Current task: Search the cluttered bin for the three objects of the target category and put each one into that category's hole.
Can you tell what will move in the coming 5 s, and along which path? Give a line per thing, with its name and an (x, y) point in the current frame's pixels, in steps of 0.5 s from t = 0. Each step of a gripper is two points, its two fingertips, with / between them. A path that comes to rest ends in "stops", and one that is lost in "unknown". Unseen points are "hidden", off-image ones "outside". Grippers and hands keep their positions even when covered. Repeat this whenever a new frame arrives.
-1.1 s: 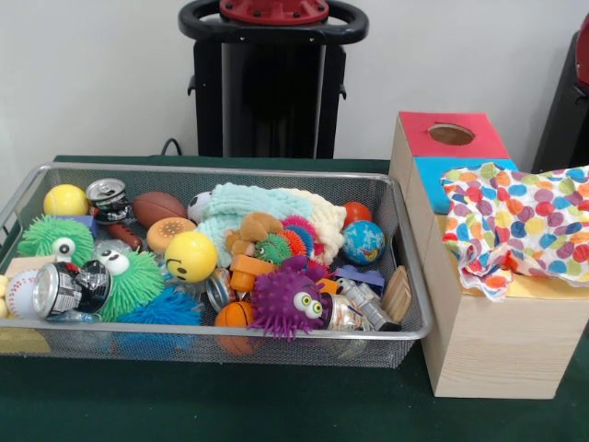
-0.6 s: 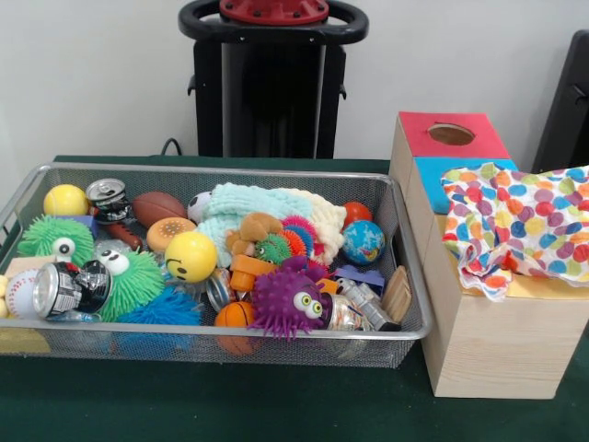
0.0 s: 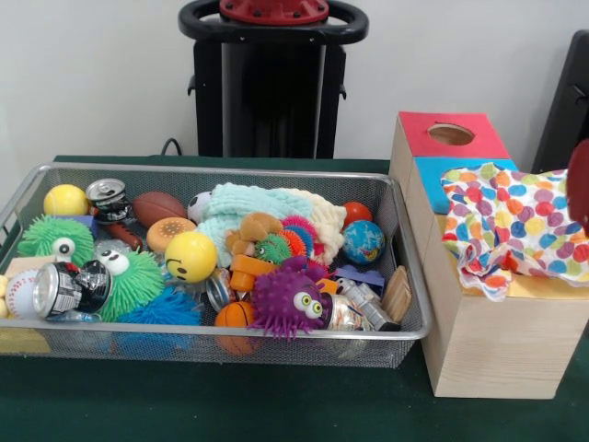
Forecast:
gripper: outside outside outside outside outside outside outside outside outside (587, 157)/(587, 157) (468, 227)/(468, 227)

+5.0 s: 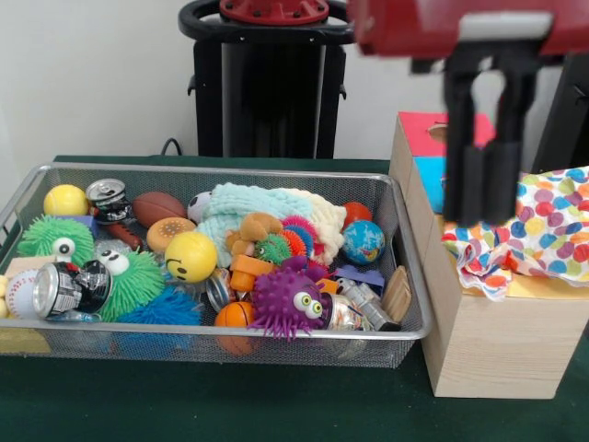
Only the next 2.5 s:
gripper: (468, 227)/(468, 227) (409, 309)/(409, 309) (446, 290)/(446, 290) (549, 165)/(549, 165) (523, 83)/(523, 83) (446, 107)/(446, 107)

